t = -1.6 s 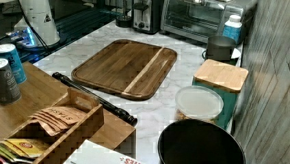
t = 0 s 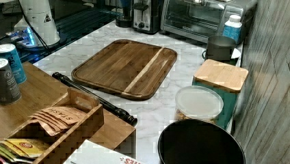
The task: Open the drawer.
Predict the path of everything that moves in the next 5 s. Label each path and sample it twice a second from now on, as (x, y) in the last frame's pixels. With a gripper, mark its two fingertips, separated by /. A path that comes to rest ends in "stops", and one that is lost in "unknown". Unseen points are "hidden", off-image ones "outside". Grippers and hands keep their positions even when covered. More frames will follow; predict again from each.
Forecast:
wooden drawer with black handle: (78, 115) (78, 115) (78, 115) (78, 115) (78, 115) (78, 115) (78, 115) (78, 115) (78, 115) (89, 108) (100, 101)
black two-finger gripper: outside (88, 66)/(121, 59) (85, 72)/(118, 64) (81, 78)/(114, 71) (80, 85)/(113, 77) (80, 91)/(112, 84) (84, 95)/(114, 90) (86, 100)/(115, 95) (84, 104)/(113, 101) (97, 95)/(124, 92) (109, 87)/(134, 83)

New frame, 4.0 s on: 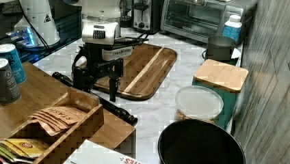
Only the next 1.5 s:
wooden drawer with black handle: (78, 115) (89, 108) (100, 101) (111, 94)
black two-finger gripper: (84, 104)/(113, 101) (97, 95)/(124, 92) (109, 87)/(134, 83) (121, 78)/(145, 74)

